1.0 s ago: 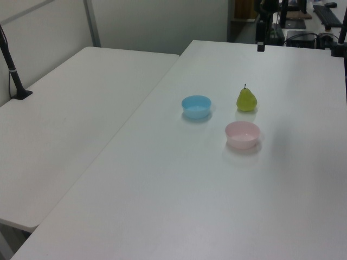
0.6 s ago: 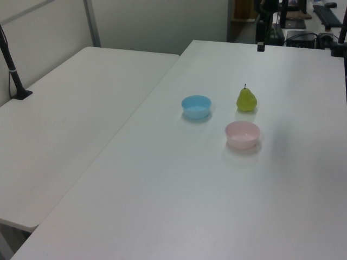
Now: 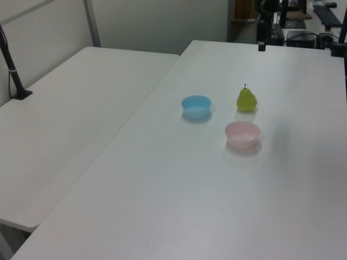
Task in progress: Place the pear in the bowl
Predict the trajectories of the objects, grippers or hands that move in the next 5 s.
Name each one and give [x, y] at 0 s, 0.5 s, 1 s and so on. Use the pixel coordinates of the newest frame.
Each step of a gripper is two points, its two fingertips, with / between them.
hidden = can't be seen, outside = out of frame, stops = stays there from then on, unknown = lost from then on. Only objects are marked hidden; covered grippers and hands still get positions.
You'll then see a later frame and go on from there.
green pear: [247, 100] [247, 100] [247, 100] [247, 100] [246, 100] [246, 99] [249, 82] [250, 65] [248, 81] [244, 106] [240, 124]
gripper: [267, 39]/[262, 51] [262, 45]/[259, 56] [252, 69]/[250, 81] [249, 87]/[248, 99] [249, 95]/[249, 104] [249, 95]/[249, 104] [249, 81]/[249, 90] [253, 59]/[253, 66] [249, 74]/[249, 83] [247, 102]/[247, 112] [242, 120]/[242, 130]

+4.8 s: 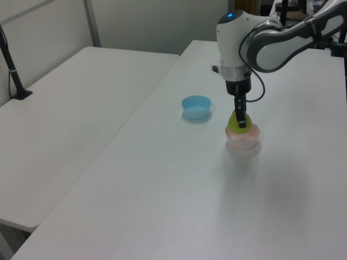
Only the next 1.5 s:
green pear: [240, 121] [240, 128] [240, 131] [240, 131]
gripper: [243, 115]/[243, 126] [243, 124]/[242, 135] [243, 123]/[242, 136] [241, 93]/[239, 107]

